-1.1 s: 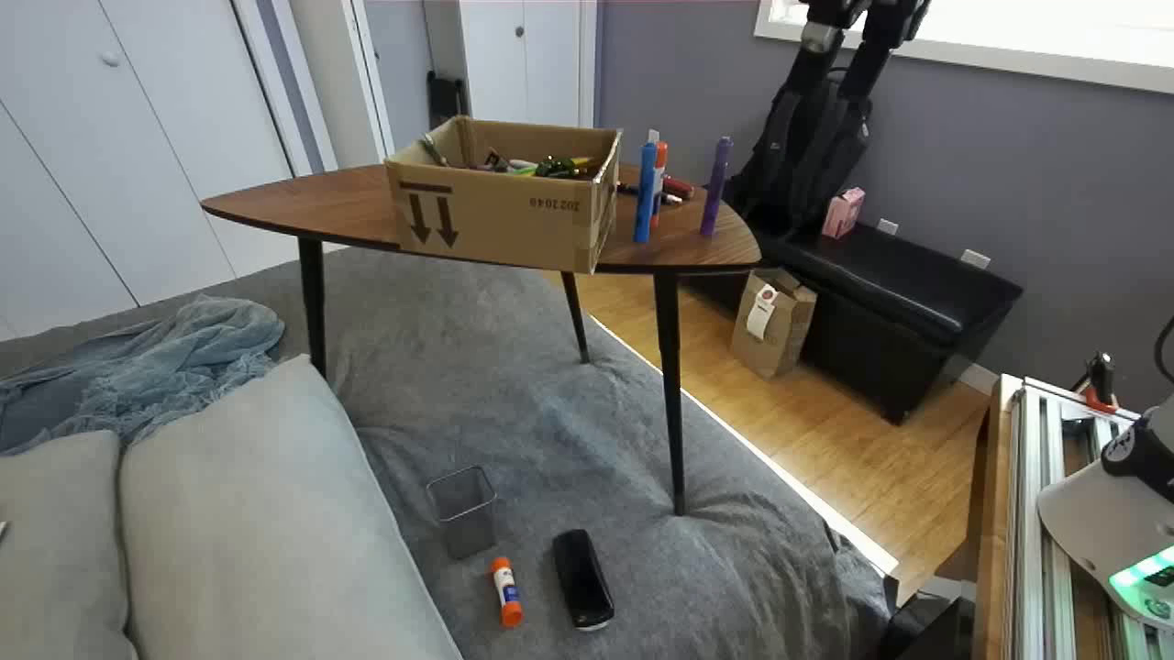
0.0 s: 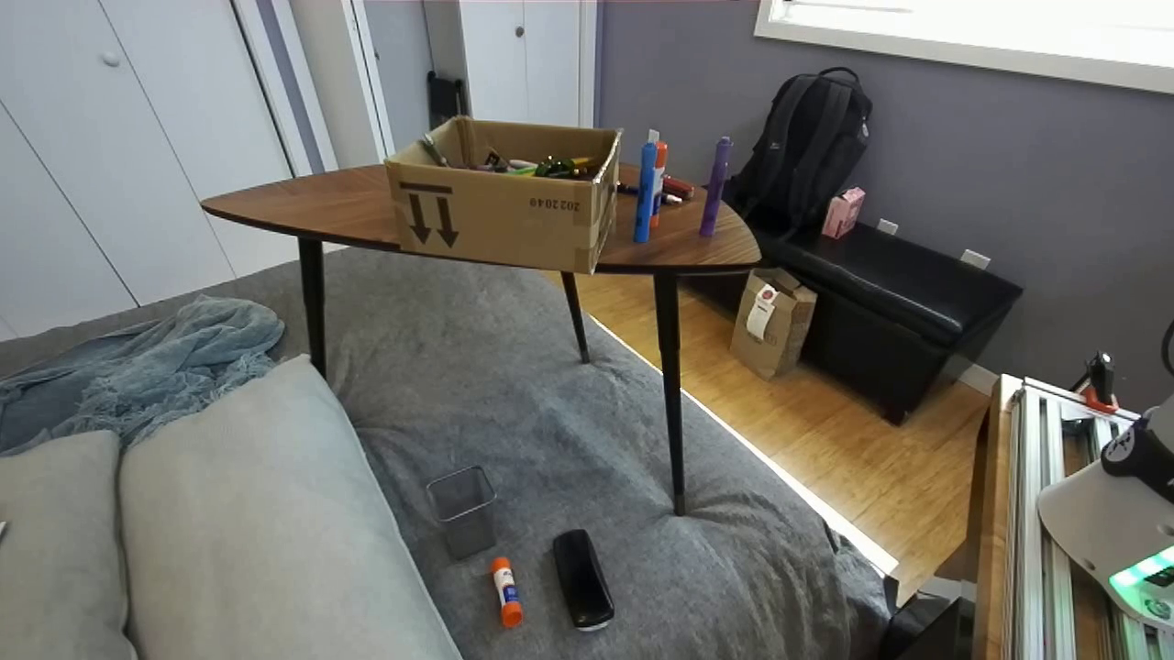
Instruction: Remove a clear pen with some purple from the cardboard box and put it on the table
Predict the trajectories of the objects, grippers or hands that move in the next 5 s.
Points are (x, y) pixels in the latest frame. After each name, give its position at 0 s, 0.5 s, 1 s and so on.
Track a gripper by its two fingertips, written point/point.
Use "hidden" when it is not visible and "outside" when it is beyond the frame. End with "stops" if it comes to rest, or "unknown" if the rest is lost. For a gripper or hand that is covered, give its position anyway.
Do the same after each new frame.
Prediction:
clear pen with purple cap: hidden hidden hidden hidden hidden hidden hidden hidden (470, 167) (511, 102) (556, 37)
gripper: outside outside (572, 43)/(533, 67) (531, 88)/(493, 113) (528, 87)/(493, 113) (515, 123)/(492, 150) (497, 169)/(486, 182) (494, 184)/(489, 191) (489, 159)/(486, 162) (536, 90)/(533, 92) (580, 32)/(576, 34)

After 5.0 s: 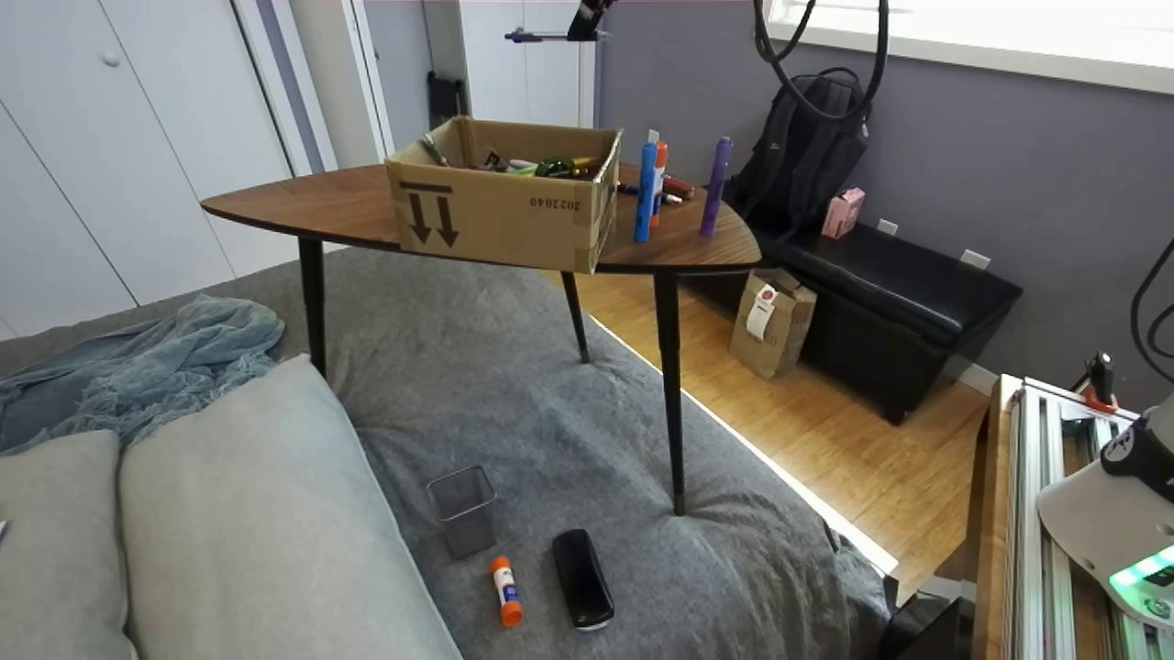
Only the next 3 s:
clear pen with purple cap: (556, 37) (580, 55) (578, 112) hidden hidden hidden hidden
gripper: (580, 32)/(576, 34) (602, 51)/(599, 53) (599, 110)/(597, 112) (588, 160)/(585, 163) (590, 175)/(587, 178) (597, 170)/(584, 182) (608, 132)/(586, 147)

